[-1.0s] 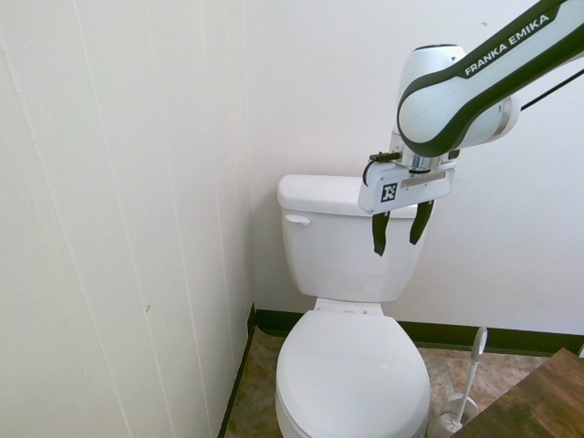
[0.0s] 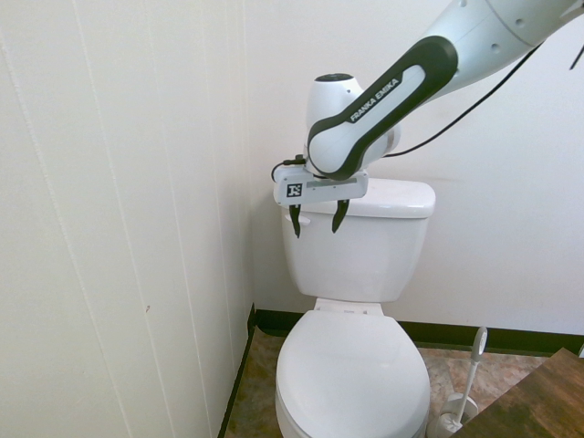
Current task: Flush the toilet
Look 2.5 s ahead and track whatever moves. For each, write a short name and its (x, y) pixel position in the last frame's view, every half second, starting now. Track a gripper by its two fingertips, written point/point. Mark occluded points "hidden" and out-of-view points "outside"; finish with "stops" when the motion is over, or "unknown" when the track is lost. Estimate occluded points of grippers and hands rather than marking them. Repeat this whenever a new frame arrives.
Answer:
black two-finger gripper: (298, 238)/(333, 233) (284, 219)/(318, 216) (284, 214)/(309, 213) (288, 213)/(300, 212) (294, 215)/(296, 215) (295, 222)/(296, 222)

